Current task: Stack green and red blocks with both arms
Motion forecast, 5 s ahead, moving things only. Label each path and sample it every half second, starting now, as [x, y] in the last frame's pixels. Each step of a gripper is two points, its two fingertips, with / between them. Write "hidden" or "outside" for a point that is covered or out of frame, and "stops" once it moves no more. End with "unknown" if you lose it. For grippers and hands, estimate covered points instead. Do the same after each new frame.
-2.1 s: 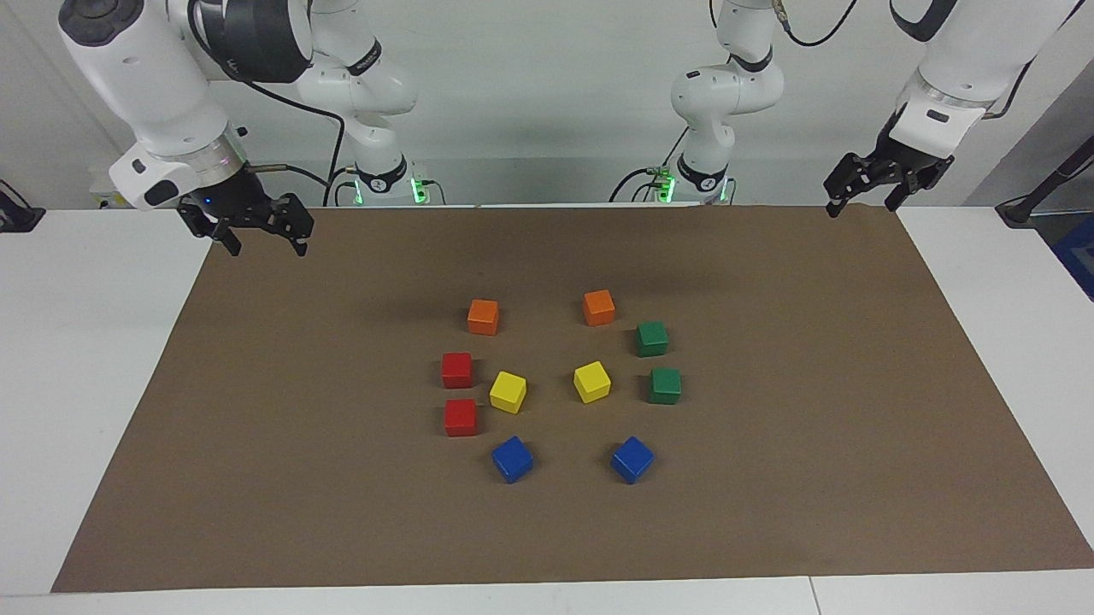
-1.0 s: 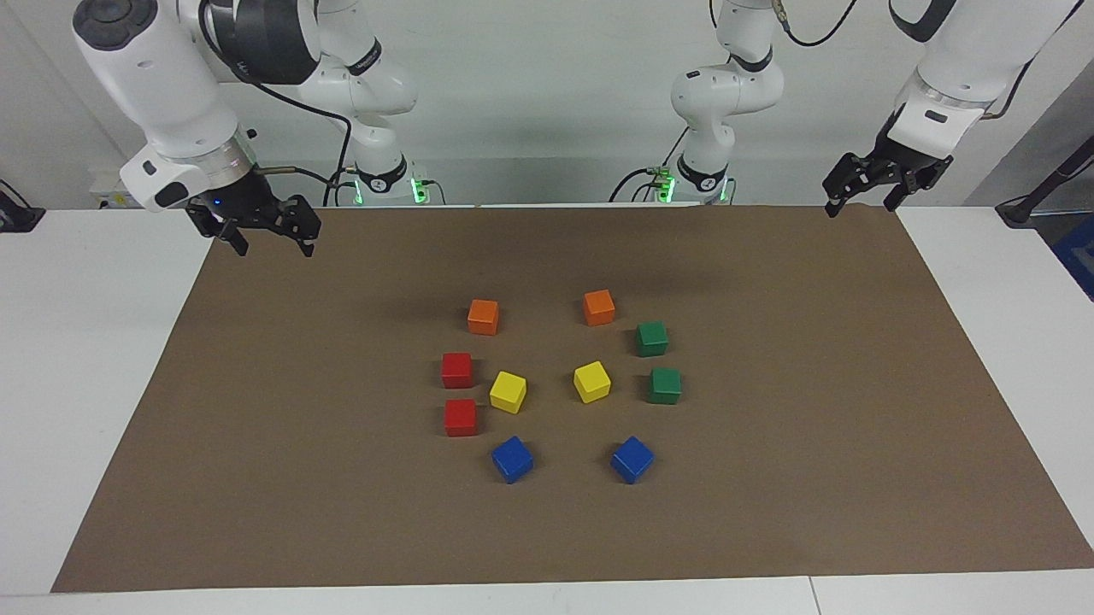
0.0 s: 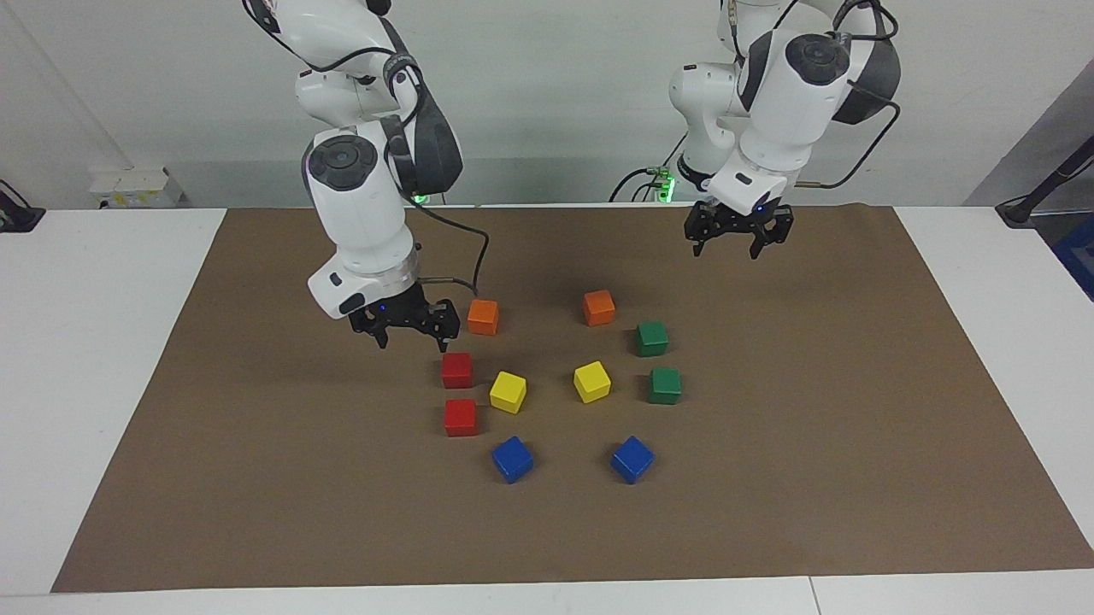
red block: [456, 369] [456, 369] [456, 369] [456, 369] [456, 369] [456, 369] [456, 369] [455, 371] [406, 375] [323, 382] [317, 384]
green block: [651, 338] [651, 338] [651, 338] [651, 338] [651, 338] [651, 338] [653, 339] [678, 336] [787, 308] [860, 297] [857, 310]
robot's left gripper: [700, 253]/[752, 255] [666, 291]/[715, 294] [642, 318]/[689, 318] [635, 335]/[679, 333] [626, 341]/[668, 339] [627, 340]/[667, 337] [634, 341]/[659, 340] [653, 341]/[678, 338] [771, 303]/[798, 301] [856, 289]/[882, 289] [837, 310]/[862, 309]
robot's right gripper: [386, 344]/[441, 348] [408, 352]/[460, 354] [414, 351]/[465, 350] [419, 357]/[470, 353] [430, 367]/[479, 363] [432, 366]/[480, 365] [432, 373]/[479, 372] [437, 375]/[472, 375] [410, 379]/[437, 380] [294, 384]/[324, 383] [301, 389]/[330, 386]

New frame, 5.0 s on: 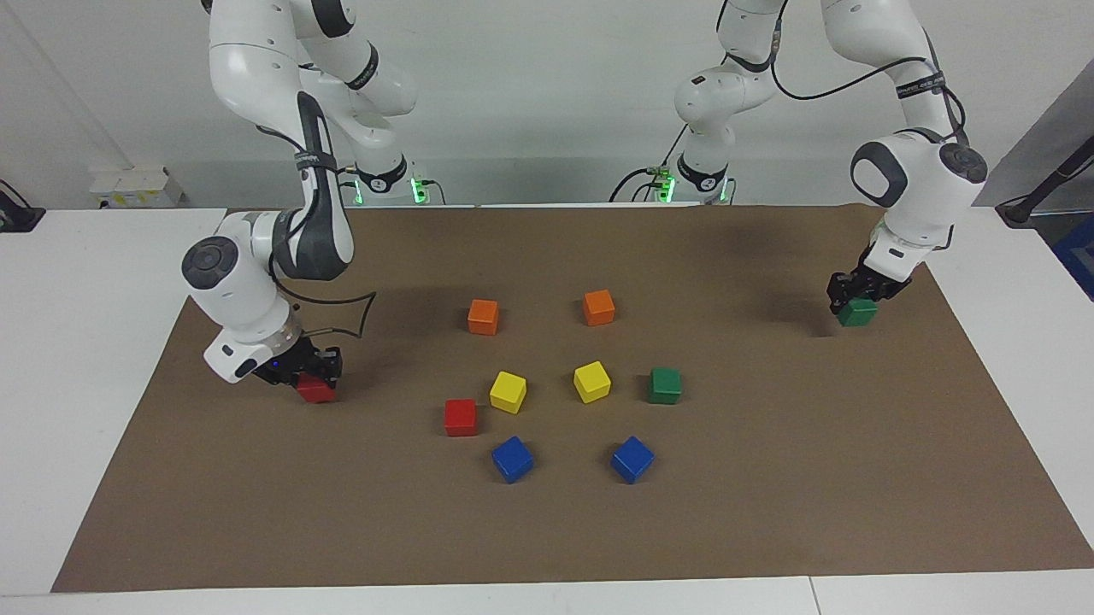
green block: [856, 311] [846, 326] [838, 331] stops
robot's left gripper: [837, 311]/[862, 309] [829, 328]/[853, 325] [821, 333]/[843, 329] [821, 333]/[843, 329] [824, 332]/[863, 326] [827, 327]/[877, 326] [737, 344]/[788, 346] [668, 368]/[717, 374] [645, 379]/[693, 387] [644, 388]/[691, 394] [646, 391]/[677, 394]
robot's right gripper: [302, 389]/[331, 386] [299, 379]/[327, 376] [300, 378]/[328, 375] [285, 376]/[333, 371] [252, 344]/[308, 339] [333, 356]/[392, 356] [382, 386]/[439, 388] [413, 404]/[468, 404] [421, 412]/[475, 411] [426, 414]/[477, 413] [430, 419]/[480, 419]

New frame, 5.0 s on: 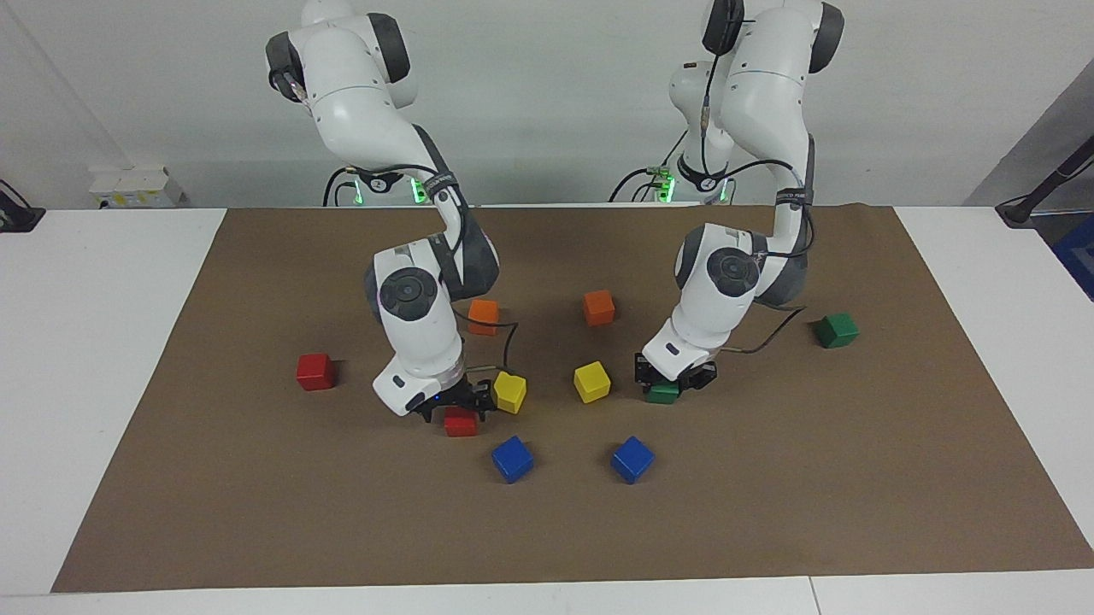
red block: [460, 417] [460, 417] [438, 406] [346, 361] [297, 342] [290, 345] [285, 351] [293, 355] [299, 358] stops
green block: [662, 386] [667, 381] [764, 345] [846, 323] [872, 320] [866, 322] [858, 323] stops
robot's left gripper: [647, 391]/[676, 394] [654, 386]/[680, 388] [750, 348]/[779, 346] [835, 323]/[862, 320] [862, 327]/[886, 321] [848, 332]/[872, 327] [843, 331]/[866, 326] [843, 329]/[867, 325] [841, 324]/[874, 321] [840, 321]/[883, 318] [873, 302]/[922, 298]
robot's right gripper: [430, 420]/[480, 419] [436, 421]/[477, 420] [426, 407]/[455, 408] [319, 353]/[353, 351] [285, 346]/[317, 342] [270, 347]/[301, 344] [276, 354]/[306, 352] [283, 358]/[313, 356] [287, 362]/[317, 360] stops

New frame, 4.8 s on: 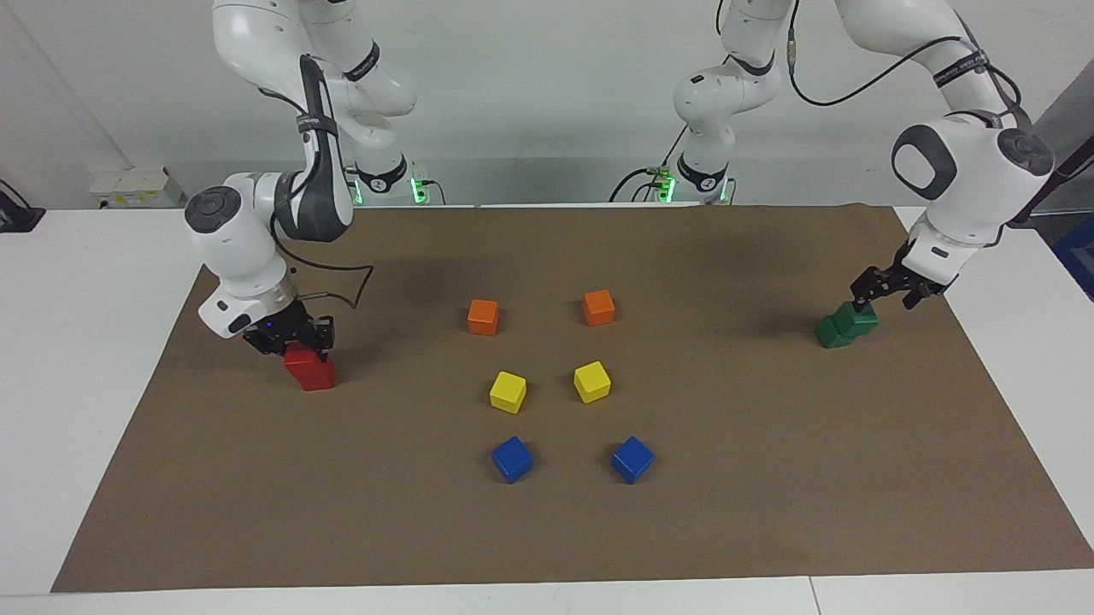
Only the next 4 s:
robot's left gripper: [860, 308]/[907, 305] [875, 289]/[929, 287] [869, 266]/[923, 261] [874, 236]/[928, 231] [852, 241]/[908, 240] stops
robot's right gripper: [293, 362]/[322, 360] [294, 361]/[323, 359] [294, 361]/[323, 359] [294, 362]/[323, 359] [294, 362]/[323, 359] [283, 360]/[331, 356] [277, 359]/[328, 356] [250, 299]/[308, 295] [238, 246]/[298, 241]

